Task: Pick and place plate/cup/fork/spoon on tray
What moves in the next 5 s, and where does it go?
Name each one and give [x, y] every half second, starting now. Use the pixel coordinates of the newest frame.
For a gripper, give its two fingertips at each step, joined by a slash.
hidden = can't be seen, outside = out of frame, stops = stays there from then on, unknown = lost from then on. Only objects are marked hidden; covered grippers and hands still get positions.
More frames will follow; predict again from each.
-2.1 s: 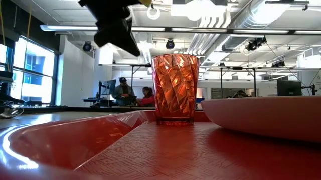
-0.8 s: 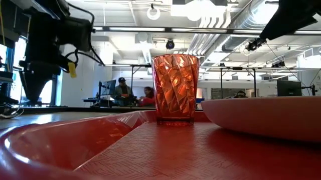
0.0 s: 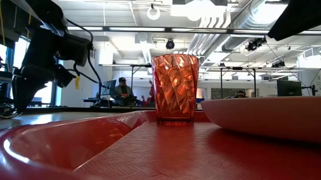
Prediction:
metal spoon with orange handle: [8, 114] [19, 109] [54, 91] [106, 56] [146, 24] [173, 13] [185, 14] [190, 13] [228, 40] [276, 74] hidden
robot's left gripper: [16, 111]/[18, 111] [12, 119]/[12, 119] [84, 84]/[84, 84] [114, 47]/[114, 47] outside outside outside outside [163, 3]/outside [161, 10]/[168, 5] [164, 16]/[170, 10]
robot's right gripper: [270, 38]/[276, 41] [269, 37]/[275, 41] [261, 70]/[269, 73] [238, 46]/[245, 50] [201, 8]/[210, 9] outside [175, 3]/[181, 3] [175, 5]/[176, 5] [184, 11]/[184, 11] [255, 53]/[255, 53] outside

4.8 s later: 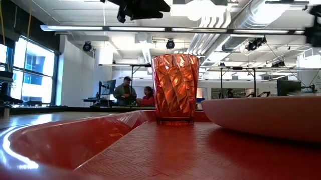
robot's left gripper: [163, 16]/[170, 10] [164, 17]/[170, 12] [164, 16]/[170, 10] [164, 15]/[170, 10] outside outside [166, 4]/[166, 0] outside [107, 9]/[107, 7] [108, 37]/[108, 37] [102, 45]/[102, 45]
robot's right gripper: outside outside outside outside [285, 32]/[285, 34] [234, 34]/[234, 34] outside outside [269, 3]/[269, 3] [258, 28]/[258, 28] [252, 42]/[252, 42]

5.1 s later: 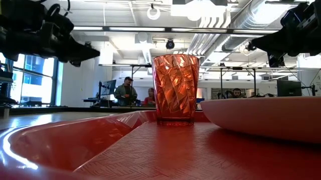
robot's left gripper: [101, 53]/[101, 53] [90, 33]/[90, 33] [89, 42]/[89, 42] [84, 43]/[83, 43] [83, 40]/[83, 40] [86, 48]/[86, 48] stops

